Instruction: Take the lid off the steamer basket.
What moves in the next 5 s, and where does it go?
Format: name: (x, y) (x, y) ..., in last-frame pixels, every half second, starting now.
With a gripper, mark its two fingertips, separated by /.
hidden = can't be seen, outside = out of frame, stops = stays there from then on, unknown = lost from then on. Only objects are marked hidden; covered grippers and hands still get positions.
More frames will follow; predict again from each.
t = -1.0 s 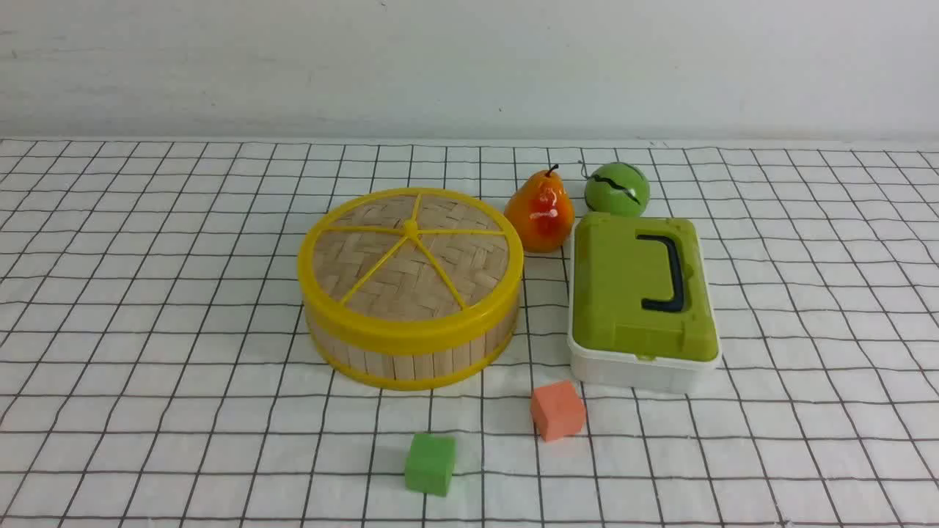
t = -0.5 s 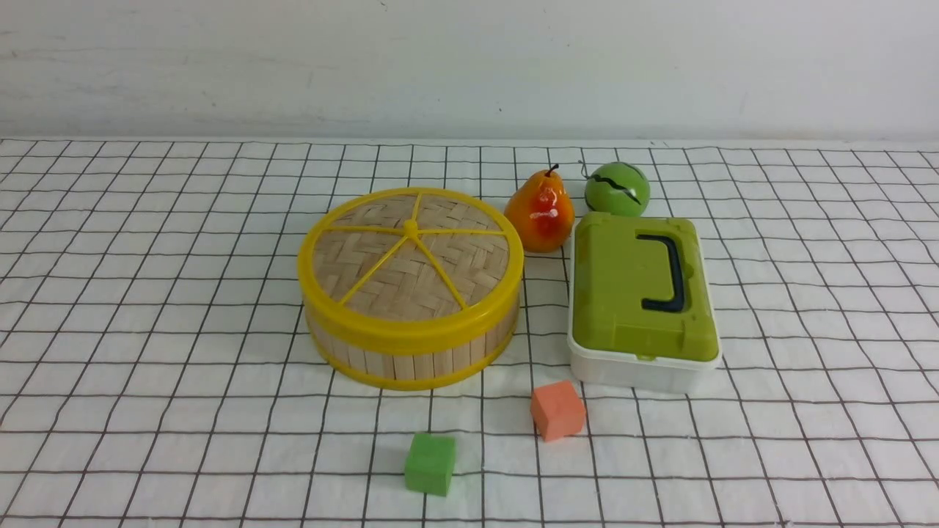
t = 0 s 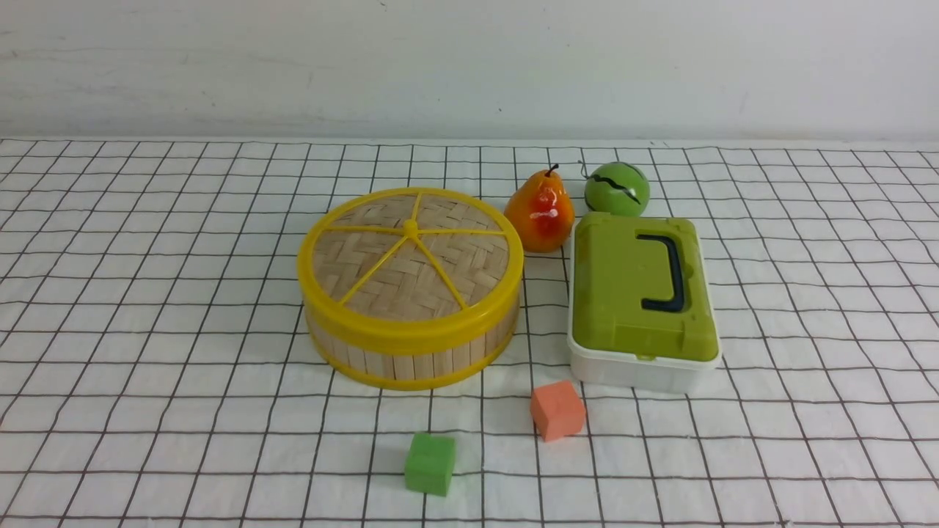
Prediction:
yellow-rimmed woven steamer lid: (411, 264) (411, 264) (411, 264) (411, 264) (411, 264) (411, 264) (411, 264) (411, 264) (363, 199) (315, 133) (175, 247)
robot's left gripper: outside outside outside outside outside (6, 329)/(6, 329) (358, 263)/(358, 263) (392, 216)/(412, 218) (407, 229)/(418, 231) (323, 104)/(337, 108) (123, 189)/(137, 188)

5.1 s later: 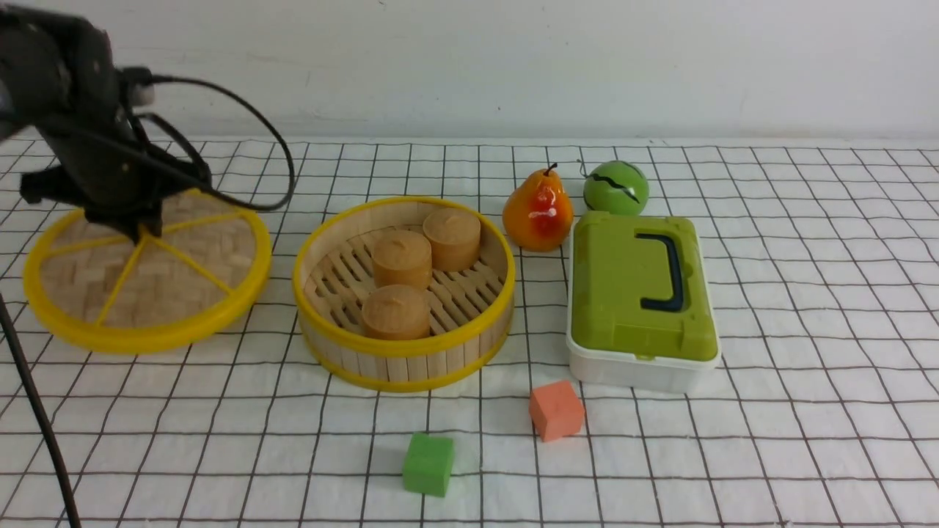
yellow-rimmed woven steamer lid: (147, 270) (179, 301) stops
robot's left gripper: (139, 224)/(153, 224) (144, 250)/(189, 245) outside outside outside outside outside stops

